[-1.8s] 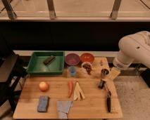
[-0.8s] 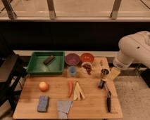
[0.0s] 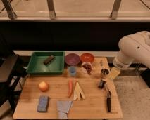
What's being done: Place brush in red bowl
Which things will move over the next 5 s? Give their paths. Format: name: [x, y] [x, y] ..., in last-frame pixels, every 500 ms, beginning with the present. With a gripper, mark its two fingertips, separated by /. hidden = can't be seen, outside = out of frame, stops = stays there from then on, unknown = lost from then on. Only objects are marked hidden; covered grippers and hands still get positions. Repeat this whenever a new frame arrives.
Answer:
robot's right gripper: [111, 79]/[118, 64] [111, 79]/[118, 64] [108, 81]/[117, 66] [110, 82]/[120, 70] [110, 85]/[119, 75] [108, 89]/[116, 78] [108, 90]/[116, 79] [107, 90]/[115, 80] [106, 92]/[114, 84] [104, 95]/[112, 87] [106, 93]/[110, 89]

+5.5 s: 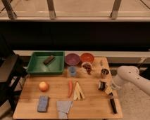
black-handled dish brush: [109, 95] [112, 89] [112, 84] [110, 80] [105, 73] [100, 63] [96, 57] [98, 54] [99, 50] [99, 47] [99, 46]
robot's right gripper: [108, 91]/[109, 91] [111, 85]/[111, 85] [110, 79]/[110, 78] [111, 78]/[111, 77] [105, 70]/[106, 69] [99, 61]/[99, 60] [95, 54]/[95, 53] [96, 53]/[96, 52] [100, 44]/[101, 43] [99, 43]/[99, 42] [98, 43]/[99, 42]

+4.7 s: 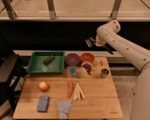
black-handled dish brush: [99, 45] [99, 46] [98, 49] [95, 52] [93, 54] [91, 56] [92, 54] [92, 54] [91, 56] stops
robot's right gripper: [98, 43]/[98, 42] [99, 43]/[99, 43] [97, 47]/[97, 46] [95, 49]/[95, 49] [92, 52]/[92, 51] [90, 53]/[90, 52] [91, 52]/[91, 51] [90, 52]/[90, 52] [89, 55]/[89, 53] [89, 58]/[90, 49] [89, 59]/[90, 47]

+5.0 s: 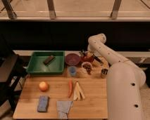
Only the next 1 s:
robot's right gripper: [89, 59]/[90, 47] [89, 58]/[90, 46] [91, 56]/[92, 44]

